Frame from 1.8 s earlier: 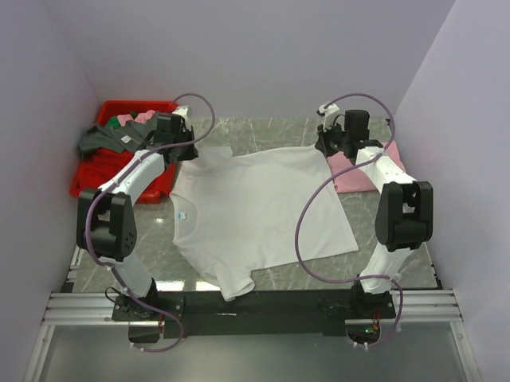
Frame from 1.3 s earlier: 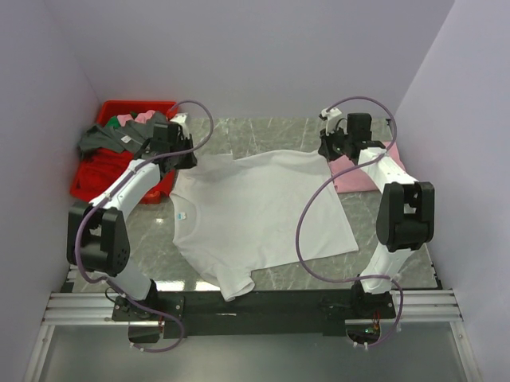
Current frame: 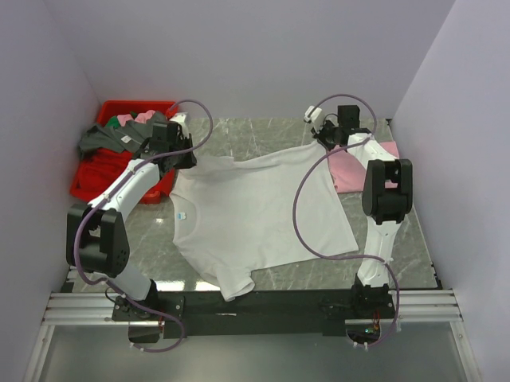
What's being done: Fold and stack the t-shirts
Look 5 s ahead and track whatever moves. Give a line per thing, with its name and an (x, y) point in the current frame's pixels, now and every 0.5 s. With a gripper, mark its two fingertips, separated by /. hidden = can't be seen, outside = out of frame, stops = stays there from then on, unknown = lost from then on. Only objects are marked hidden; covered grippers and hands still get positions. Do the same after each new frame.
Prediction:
robot's left gripper: (196, 161)/(196, 161) (196, 164)/(196, 164) (197, 167)/(197, 167) (196, 173)/(196, 173) (194, 177)/(194, 177) (193, 178)/(193, 178) (193, 178)/(193, 178) (192, 180)/(192, 180) (192, 186)/(192, 186) (194, 192)/(194, 192) (189, 198)/(201, 198)
robot's right gripper: (318, 141)/(318, 141) (318, 138)/(318, 138) (315, 152)/(315, 152) (316, 147)/(316, 147) (321, 151)/(321, 151) (326, 154)/(326, 154) (326, 154)/(326, 154) (326, 156)/(326, 156) (334, 168)/(341, 157) (332, 182)/(339, 169) (332, 182)/(339, 169)

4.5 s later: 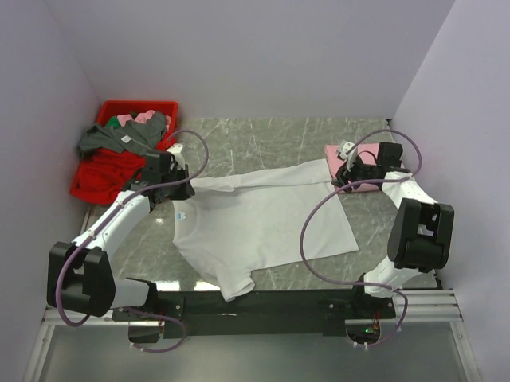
robot's left gripper: (194, 192)/(194, 192) (188, 199)/(202, 199) (178, 205)/(197, 198) (186, 230)/(200, 219) (174, 224)/(191, 210) (204, 239)/(215, 233) (250, 264)/(259, 267) (241, 278)/(255, 287) (217, 290)/(218, 290) (217, 296)/(219, 296) (237, 260)/(239, 259)
robot's right gripper: (332, 182)/(339, 169) (332, 183)/(339, 169) (332, 196)/(337, 183) (322, 244)/(319, 224) (252, 278)/(240, 259) (264, 247)/(260, 230) (304, 213)/(308, 199) (305, 215)/(309, 201) stops

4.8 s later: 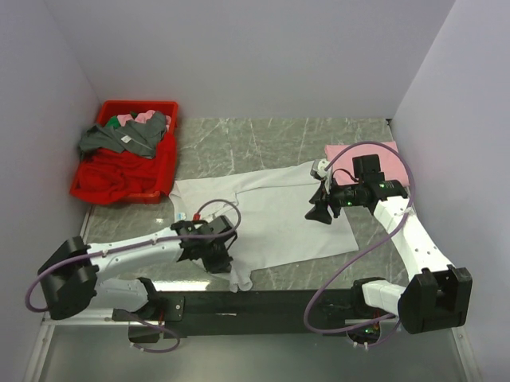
robot's left gripper: (229, 271)/(230, 270) (242, 252)/(246, 251) (248, 236)/(256, 236) (246, 262)/(254, 258) (253, 260)/(260, 254) (230, 256)/(237, 249) (188, 256)/(193, 248) (189, 252)/(195, 245) (188, 252)/(188, 252) (175, 256)/(175, 256) (175, 251)/(181, 244)

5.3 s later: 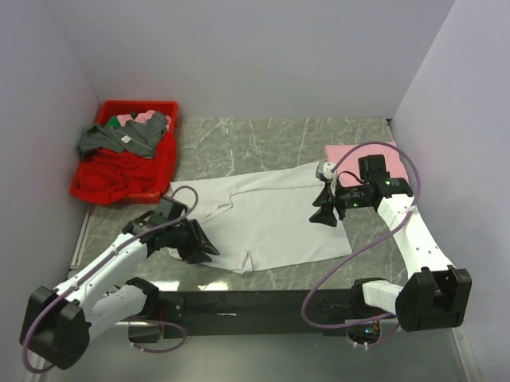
robot's left gripper: (211, 259)/(218, 252) (232, 266)/(238, 258) (236, 265)/(241, 257) (236, 269)/(241, 262) (236, 271)/(241, 265) (237, 272)/(242, 265) (241, 266)/(241, 266) (232, 268)/(232, 268) (211, 277)/(211, 277) (210, 268)/(210, 268) (207, 263)/(207, 263)
robot's right gripper: (309, 219)/(312, 205) (309, 219)/(312, 205) (309, 219)/(312, 206) (309, 219)/(312, 206) (310, 219)/(313, 205) (310, 219)/(314, 205) (311, 219)/(314, 206) (315, 221)/(317, 207) (341, 260)/(337, 245) (351, 257)/(349, 249) (349, 254)/(348, 251)

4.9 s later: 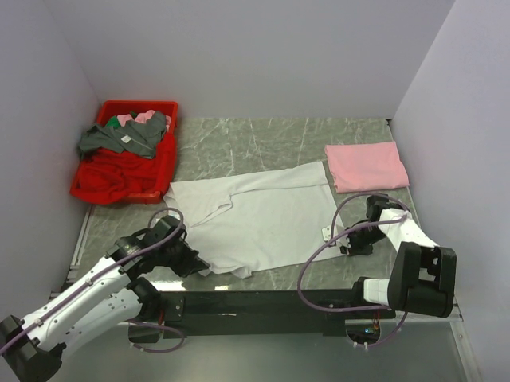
robot's left gripper: (208, 265)/(208, 265) (200, 246)/(200, 246) (192, 254)/(192, 254) (191, 253)/(191, 253) (191, 258)/(191, 258) (184, 271)/(184, 271) (187, 267)/(187, 267) (189, 260)/(189, 260) (182, 275)/(182, 275) (175, 261)/(175, 261) (184, 244)/(184, 244)
robot's right gripper: (349, 255)/(348, 251) (349, 242)/(349, 242) (347, 238)/(347, 238) (342, 230)/(342, 230) (342, 230)/(342, 230) (339, 234)/(339, 234) (339, 237)/(339, 237) (339, 236)/(339, 236) (338, 235)/(338, 235) stops

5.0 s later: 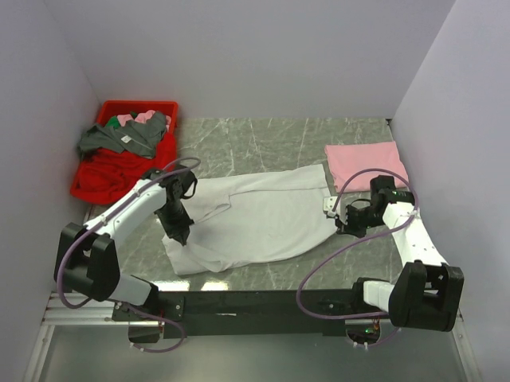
robot's left gripper: (184, 244)/(184, 244) (185, 234)/(185, 234) (188, 220)/(188, 220) (189, 217)/(189, 217) (188, 211)/(188, 211) (190, 206)/(190, 206) (190, 204)/(190, 204) (191, 199)/(191, 199) stops
robot's right gripper: (337, 232)/(337, 232) (336, 227)/(336, 227) (335, 224)/(335, 224) (335, 221)/(335, 221) (336, 218)/(336, 218) (335, 215)/(335, 215) (335, 213)/(335, 213) (335, 213)/(335, 213) (335, 213)/(335, 213) (334, 201)/(339, 196) (333, 195)/(339, 190)

